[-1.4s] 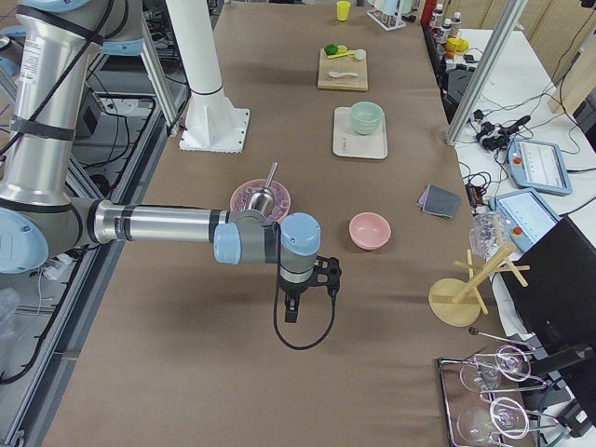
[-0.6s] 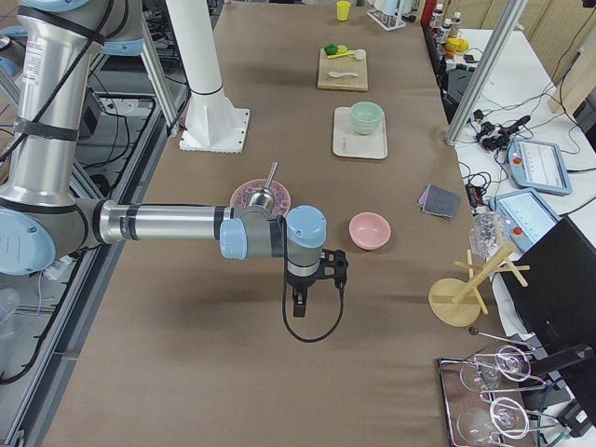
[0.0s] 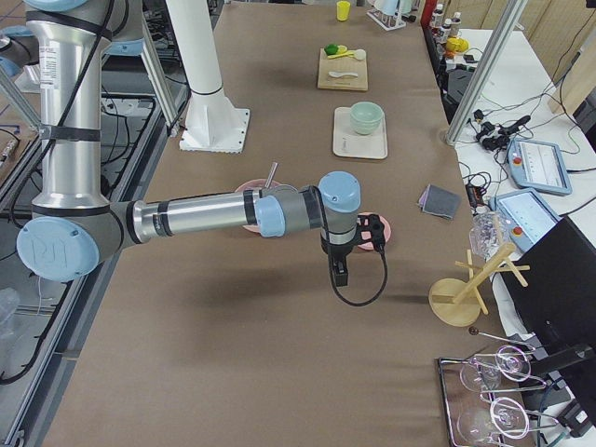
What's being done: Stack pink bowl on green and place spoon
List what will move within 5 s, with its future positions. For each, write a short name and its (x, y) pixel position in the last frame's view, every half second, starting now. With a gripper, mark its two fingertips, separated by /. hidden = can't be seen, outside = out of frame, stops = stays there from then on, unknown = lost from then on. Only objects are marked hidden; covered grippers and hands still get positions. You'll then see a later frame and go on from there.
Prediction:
small pink bowl: (370, 231) (370, 231) (370, 231) (370, 231) (368, 231) (367, 232) (375, 209) (382, 180) (377, 138) (373, 103) (371, 105)
robot's right gripper: (335, 252)/(340, 282) (354, 246)/(365, 274) (369, 236)/(376, 262) (371, 231)/(375, 252) (369, 240)/(371, 250) (369, 246)/(370, 249) (374, 240)/(374, 241) (388, 188)/(388, 189) (382, 135)/(383, 136) (371, 111)/(371, 112) (363, 113)/(363, 113)

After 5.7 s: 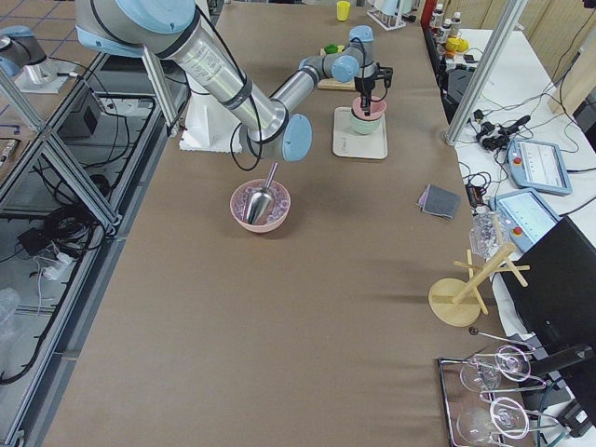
robot's left gripper: outside outside outside outside outside/(345, 2) (353, 13)/(350, 19) (353, 38)/(353, 46) (352, 58)/(353, 67) (348, 68)/(350, 77) (347, 74)/(348, 78) (347, 75)/(348, 78)
robot's right gripper: (367, 116)/(367, 116) (367, 119)/(367, 119) (365, 119)/(365, 119) (366, 116)/(364, 123) (376, 129)/(378, 145) (388, 160)/(397, 179) (362, 222)/(373, 248) (327, 269)/(334, 300) (314, 280)/(320, 312) stops

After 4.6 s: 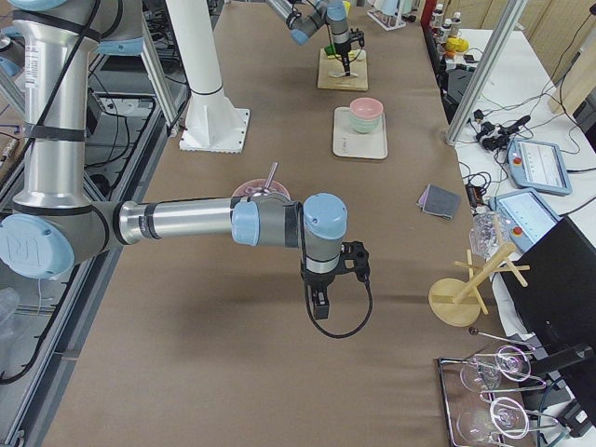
white spoon: (342, 75) (342, 75) (344, 76) (351, 83) (359, 89) (365, 97) (368, 105) stops
robot's left gripper: (347, 74)/(348, 78) (347, 75)/(348, 78) (347, 76)/(348, 78) (352, 75)/(352, 77) (361, 85)/(363, 86) (370, 97)/(372, 98) (365, 100)/(372, 102) (346, 84)/(354, 91) (342, 55)/(341, 66) (355, 14)/(346, 25) outside
robot's right gripper: (313, 282)/(319, 314) (313, 282)/(318, 315) (313, 283)/(318, 315) (310, 285)/(315, 318) (308, 287)/(313, 320) (308, 287)/(313, 320) (308, 288)/(312, 321) stops

